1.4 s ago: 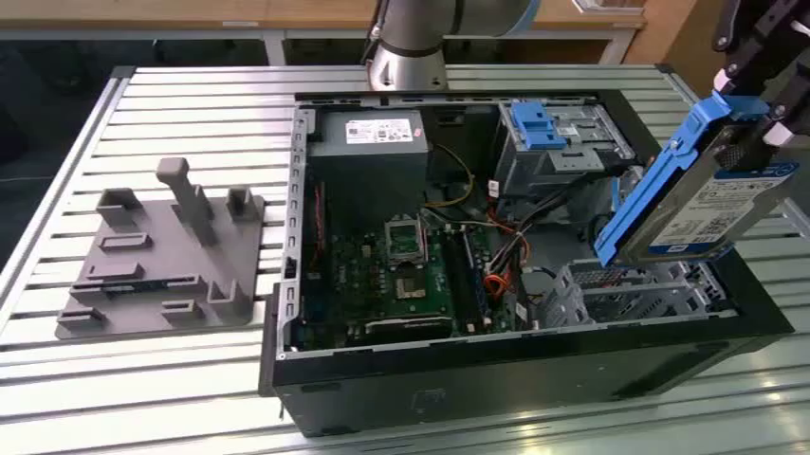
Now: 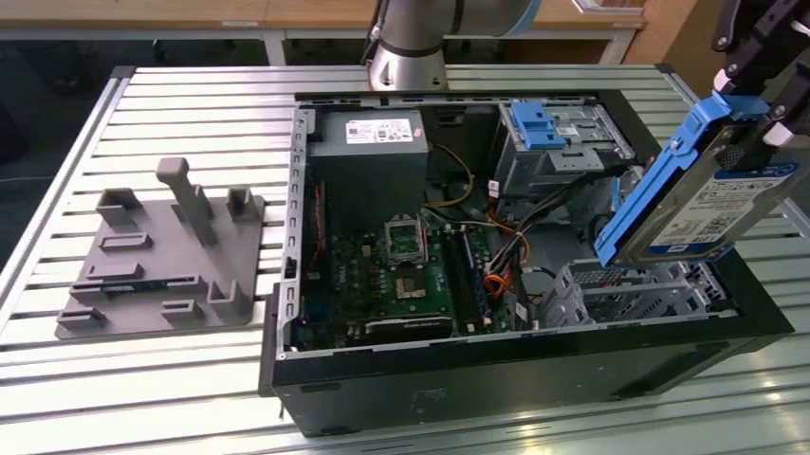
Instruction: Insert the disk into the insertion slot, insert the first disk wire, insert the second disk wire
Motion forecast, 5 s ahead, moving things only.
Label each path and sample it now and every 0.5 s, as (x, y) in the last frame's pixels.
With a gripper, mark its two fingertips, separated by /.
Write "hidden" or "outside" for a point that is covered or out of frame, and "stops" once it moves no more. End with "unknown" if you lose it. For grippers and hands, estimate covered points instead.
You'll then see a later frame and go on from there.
gripper: (705, 134)/(730, 162) (702, 130)/(725, 158) (699, 125)/(721, 153) (698, 123)/(720, 152) (698, 124)/(720, 152) (700, 125)/(721, 154) (698, 129)/(719, 157) (696, 132)/(716, 160) (693, 134)/(714, 163) stops

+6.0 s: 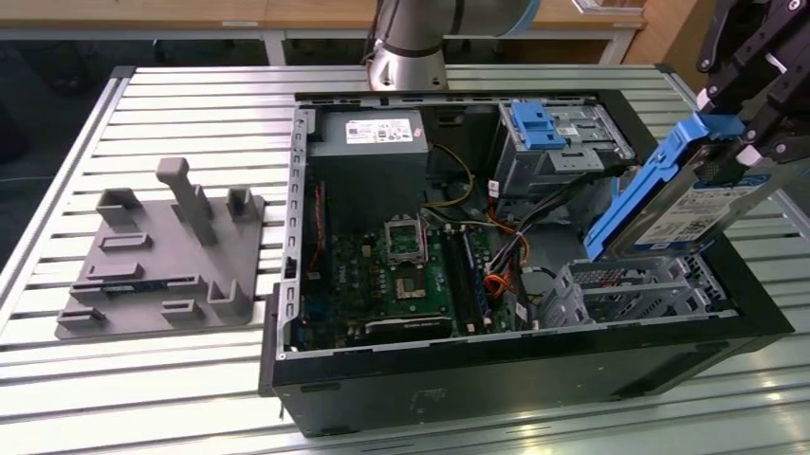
hard disk in blue caddy: (699, 191) (697, 194) (696, 197) (695, 200) (693, 203) (692, 206) (690, 208) (689, 211) (687, 214) stops
gripper: (687, 147)/(707, 176) (685, 151)/(704, 180) (683, 154)/(703, 182) (682, 157)/(701, 186) (681, 161)/(700, 189) (680, 164)/(699, 193) (678, 168)/(697, 197) (676, 171)/(694, 200) (673, 175)/(691, 203) (671, 178)/(689, 206) (670, 181)/(688, 210)

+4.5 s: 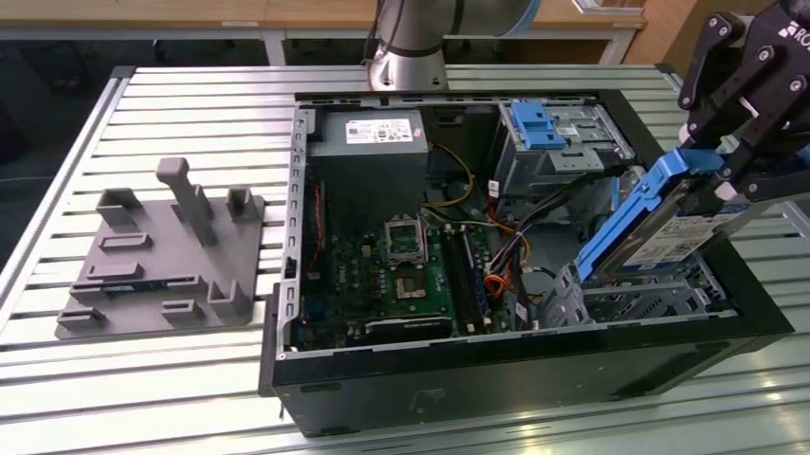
hard disk in blue caddy: (686, 216) (685, 218) (683, 221) (681, 224) (678, 227) (674, 231) (661, 244) (645, 260) (629, 276) (613, 292) (606, 298)
gripper: (671, 178)/(689, 206) (670, 181)/(688, 210) (668, 184)/(686, 213) (664, 189)/(682, 218) (661, 194)/(678, 223) (657, 199)/(673, 228) (654, 203)/(670, 232) (649, 201)/(671, 240) (645, 192)/(678, 249) stops

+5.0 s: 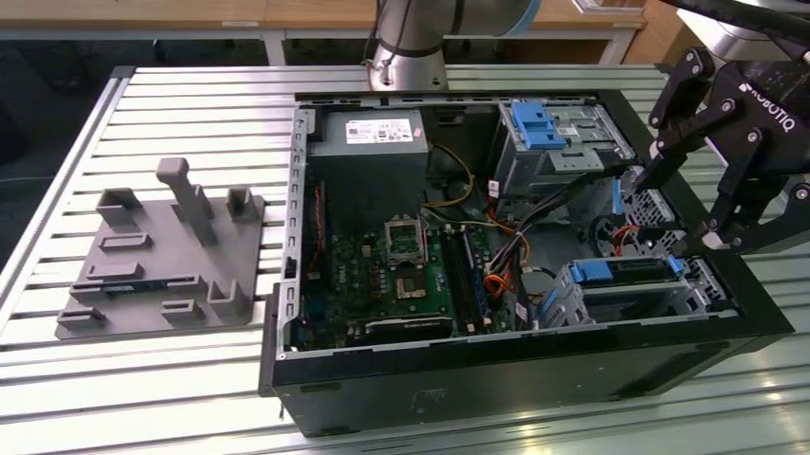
gripper: (645, 190)/(679, 250) (645, 190)/(679, 250) (641, 186)/(675, 244) (635, 176)/(669, 231) (647, 176)/(682, 230) (660, 178)/(697, 231) (662, 182)/(696, 234) (662, 183)/(694, 234) (664, 183)/(696, 232) (665, 188)/(697, 235) (663, 198)/(690, 239)

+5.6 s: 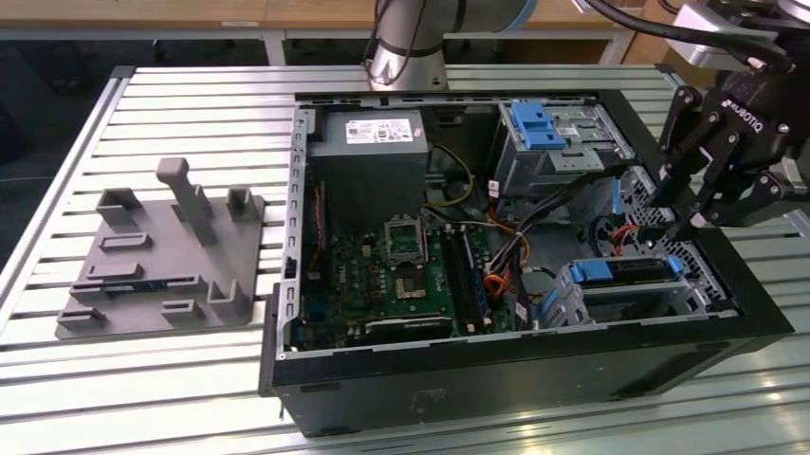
gripper: (658, 210)/(677, 239) (653, 213)/(673, 242) (649, 214)/(668, 243) (646, 216)/(665, 244) (645, 220)/(659, 241) (644, 222)/(659, 243) (644, 224)/(659, 244) (643, 222)/(657, 243) (643, 224)/(658, 244) (643, 226)/(657, 245) (646, 231)/(653, 241)

